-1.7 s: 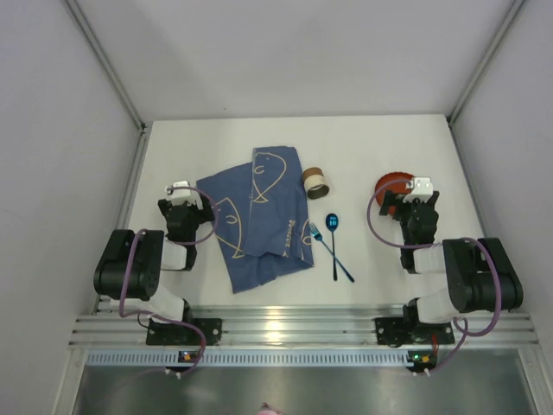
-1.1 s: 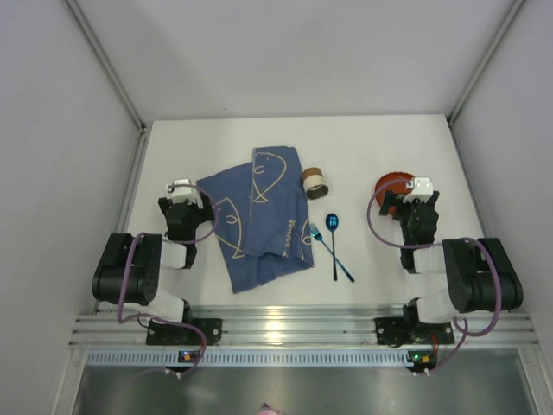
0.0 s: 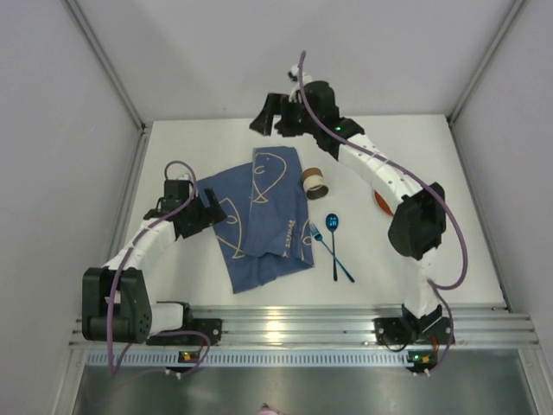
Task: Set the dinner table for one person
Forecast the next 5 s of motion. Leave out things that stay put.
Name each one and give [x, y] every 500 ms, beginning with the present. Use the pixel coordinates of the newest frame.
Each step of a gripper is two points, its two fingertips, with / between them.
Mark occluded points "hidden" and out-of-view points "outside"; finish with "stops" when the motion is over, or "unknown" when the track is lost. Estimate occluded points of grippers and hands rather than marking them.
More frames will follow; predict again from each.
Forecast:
blue cloth placemat: [257, 220] [259, 219] [261, 219] [262, 218] [257, 218] [243, 216] [231, 212] [239, 211] [239, 211] [240, 209] [240, 201]
robot's left gripper: [202, 228]/[226, 217] [205, 245]/[226, 233] [225, 229]/[235, 224] [230, 228]/[230, 228] [224, 229]/[224, 229] [202, 226]/[202, 226] [159, 228]/[159, 228] [143, 233]/[166, 216] [176, 212]/[200, 202] [182, 215]/[204, 206] [180, 202]/[201, 194]
robot's right gripper: [252, 125]/[275, 125] [233, 211]/[257, 204] [248, 232]/[267, 223] [256, 228]/[257, 227] [266, 221]/[266, 221] [292, 207]/[292, 207] [326, 200]/[326, 200] [289, 215]/[314, 211] [291, 199]/[317, 195] [310, 220]/[335, 210] [336, 215]/[362, 204]

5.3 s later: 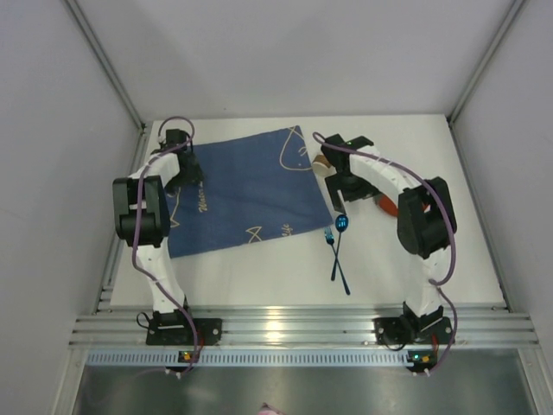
cream and brown cup: [324, 162] [322, 158] [322, 158] [318, 160] [321, 160] [311, 150] [269, 136] [269, 150] stops
robot's left gripper: [174, 190]/[196, 183] [167, 179]/[193, 169] [182, 205]/[208, 196] [183, 207]/[210, 199] [185, 212]/[211, 204] [183, 217]/[210, 209] [182, 217]/[209, 209] [182, 215]/[209, 207] [182, 214]/[209, 206] [189, 210]/[215, 202] [204, 215]/[230, 208]
robot's right gripper: [346, 212]/[374, 204] [310, 168]/[337, 169] [309, 147]/[330, 158] [303, 155]/[327, 162] [311, 160]/[328, 164] [297, 141]/[315, 145] [253, 134]/[271, 133] [255, 148]/[279, 142] [261, 128]/[289, 124] [337, 173]/[366, 179] [348, 237]/[366, 239]

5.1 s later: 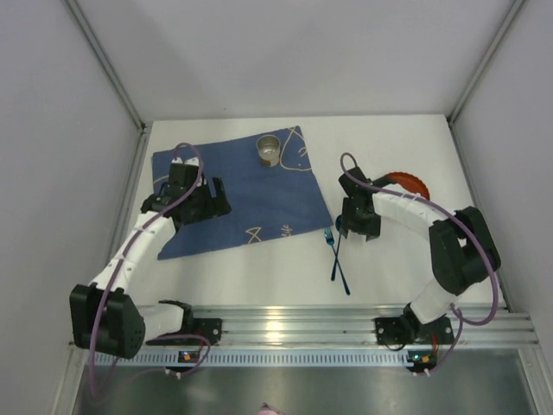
blue metal spoon: [339, 246] [339, 246] [339, 246] [340, 246] [320, 226] [298, 206] [277, 200] stops
blue metal fork: [337, 259] [337, 259] [337, 259] [341, 261] [344, 267] [346, 273] stops
robot's left gripper: [204, 216]/[230, 209] [194, 221]/[221, 210] [190, 229]/[216, 216] [190, 230]/[217, 217] [196, 225]/[223, 213] [194, 223]/[223, 212] [183, 222]/[213, 212] [179, 230]/[209, 220] [196, 237]/[224, 227] [213, 248]/[241, 238] [216, 251]/[244, 242]
robot's right gripper: [347, 236]/[364, 239] [340, 235]/[356, 237] [338, 234]/[342, 234] [341, 234]/[341, 234] [360, 224]/[360, 224] [328, 188]/[328, 188] [269, 186]/[269, 186] [269, 183]/[285, 179] [330, 214]/[348, 213] [347, 251]/[358, 250] [344, 261]/[355, 261]

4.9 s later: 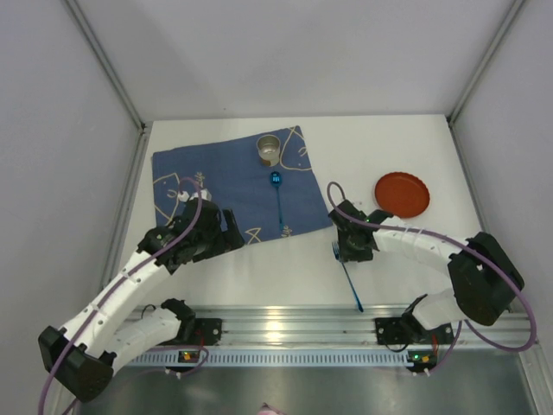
blue metal fork: [347, 275] [347, 275] [345, 276] [308, 213] [299, 208] [294, 210] [247, 195] [212, 199] [195, 211] stops
robot's left gripper: [215, 251]/[244, 242] [215, 252]/[244, 243] [221, 253]/[250, 246] [272, 232]/[294, 232] [290, 232]/[304, 233] [301, 236]/[301, 236] [258, 219]/[258, 219] [225, 217]/[225, 217] [203, 224]/[203, 224] [185, 236]/[195, 225] [176, 223]/[189, 211]
robot's right gripper: [345, 260]/[356, 259] [340, 264]/[347, 264] [342, 261]/[342, 261] [303, 186]/[303, 186] [299, 192]/[299, 192] [296, 194]/[296, 194] [294, 203]/[324, 207] [313, 210]/[342, 216] [327, 209]/[355, 215] [330, 210]/[358, 215] [361, 189]/[389, 196]

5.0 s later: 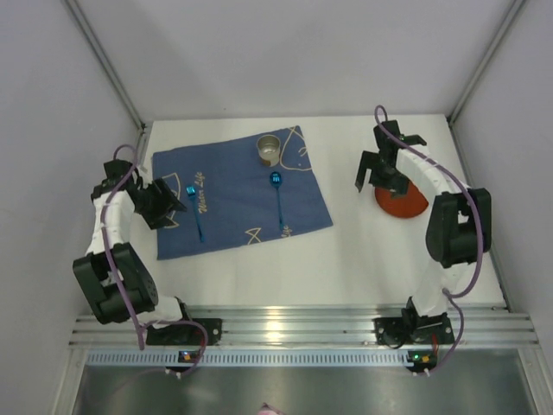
red round plate: [402, 195] [401, 195] [398, 192] [372, 178] [260, 183] [243, 196] [227, 201] stops
robot's left gripper: [174, 222]/[188, 210] [184, 234]/[198, 222] [183, 233]/[197, 221] [180, 234]/[195, 223] [171, 242]/[190, 228] [175, 243]/[195, 230] [176, 244]/[197, 232] [175, 244]/[195, 232] [178, 246]/[203, 230] [170, 214]/[198, 205] [175, 215]/[201, 209]
robot's right gripper: [361, 191]/[389, 198] [362, 184]/[379, 187] [374, 192]/[374, 192] [349, 167]/[349, 167] [236, 193]/[236, 193] [217, 194]/[217, 194] [206, 205]/[212, 203] [204, 202]/[229, 190] [271, 181]/[302, 170] [343, 217]/[373, 208] [368, 216]/[400, 212]

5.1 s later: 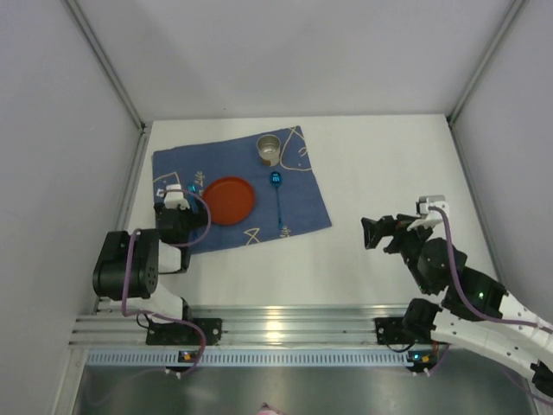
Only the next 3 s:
robot's right gripper: [363, 217]/[395, 214] [357, 213]/[390, 210] [380, 205]/[409, 205] [377, 197]/[405, 196] [387, 198]/[416, 198] stops

